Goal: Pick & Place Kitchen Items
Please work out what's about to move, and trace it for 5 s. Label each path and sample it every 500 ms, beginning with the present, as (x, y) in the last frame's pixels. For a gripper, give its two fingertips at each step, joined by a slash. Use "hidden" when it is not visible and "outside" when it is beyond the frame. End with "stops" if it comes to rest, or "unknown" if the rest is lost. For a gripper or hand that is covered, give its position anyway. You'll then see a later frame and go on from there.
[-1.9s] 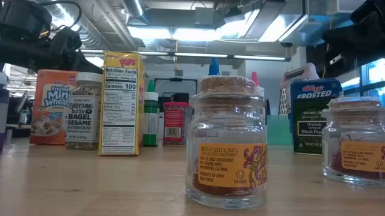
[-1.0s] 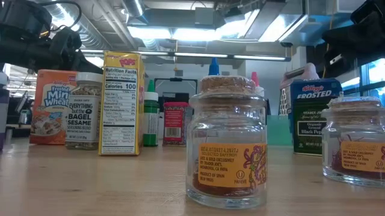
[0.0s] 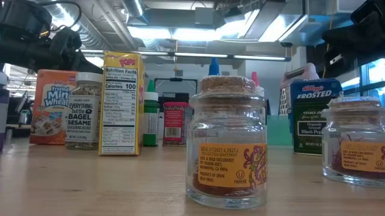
robot's left gripper: (110, 78)/(110, 78) (110, 78)/(110, 78) (110, 78)/(110, 78) (110, 78)/(110, 78) (110, 78)/(110, 78) (113, 65)/(113, 64) (111, 28)/(111, 28) outside outside outside outside
robot's right gripper: (323, 35)/(322, 36) (323, 35)/(322, 36) (325, 29)/(325, 30) (326, 14)/(325, 15) (319, 7)/(319, 8) outside outside outside outside outside outside

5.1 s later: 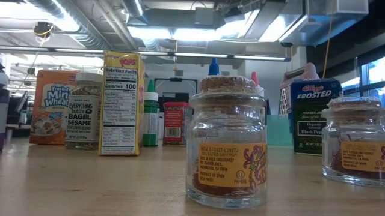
robot's left gripper: outside outside (154, 19)/(148, 13) (154, 61)/(147, 55) (148, 64)/(147, 56) (148, 66)/(157, 60) (146, 69)/(162, 61) (143, 88)/(160, 84) (145, 95)/(162, 91) (145, 95)/(162, 91) (153, 89)/(170, 84)

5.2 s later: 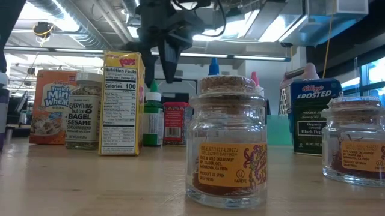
green squeeze bottle: (153, 116) (153, 116) (153, 116) (153, 116) (153, 116) (153, 116) (153, 116) (153, 116) (155, 85) (167, 56) (172, 69)
robot's left gripper: (150, 89)/(168, 84) (146, 91)/(161, 88) (146, 93)/(160, 90) (146, 96)/(160, 93) (149, 103)/(163, 101) (147, 104)/(160, 102) (148, 104)/(156, 103) (147, 104)/(153, 102) (143, 71)/(149, 68) (161, 49)/(167, 45) (158, 61)/(162, 60)

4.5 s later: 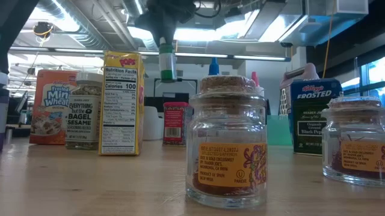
green squeeze bottle: (167, 56) (172, 69) (177, 82) (182, 95) (182, 106) hidden hidden hidden hidden hidden hidden
robot's left gripper: (161, 49)/(167, 45) (158, 61)/(162, 60) (163, 74)/(166, 72) (176, 80)/(178, 79) (179, 91)/(181, 90) (180, 100)/(182, 100) (177, 106)/(179, 106) (177, 107)/(179, 107) (177, 107)/(179, 108) (178, 110)/(180, 111) (176, 113)/(178, 113)

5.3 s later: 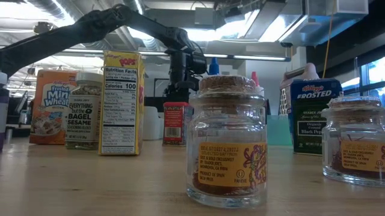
robot's left gripper: (176, 113)/(179, 113) (180, 110)/(183, 111) (177, 93)/(180, 94) (169, 47)/(172, 43) (158, 8)/outside outside outside outside outside outside outside
robot's right gripper: outside outside outside outside outside/(321, 15) (336, 23)/(328, 35) (330, 44)/(326, 53) (322, 54)/(318, 64) (321, 66)/(315, 73) (320, 72)/(314, 79) (320, 71)/(313, 79)

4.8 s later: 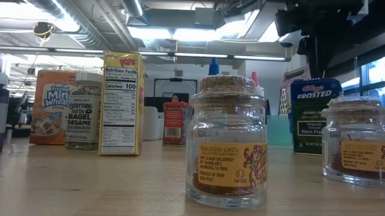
blue Frosted Flakes box: (315, 113) (315, 113) (315, 113) (320, 113) (323, 93) (314, 68) (265, 36) (251, 58) hidden hidden hidden
robot's right gripper: (320, 71)/(314, 79) (321, 82)/(313, 88) (323, 95)/(314, 98) (336, 95)/(329, 96) (345, 93)/(339, 94) (327, 50)/(322, 54) (280, 22)/(278, 26) (260, 57)/(259, 57) (248, 92)/(248, 91) (246, 98)/(247, 97) (245, 99)/(245, 98)

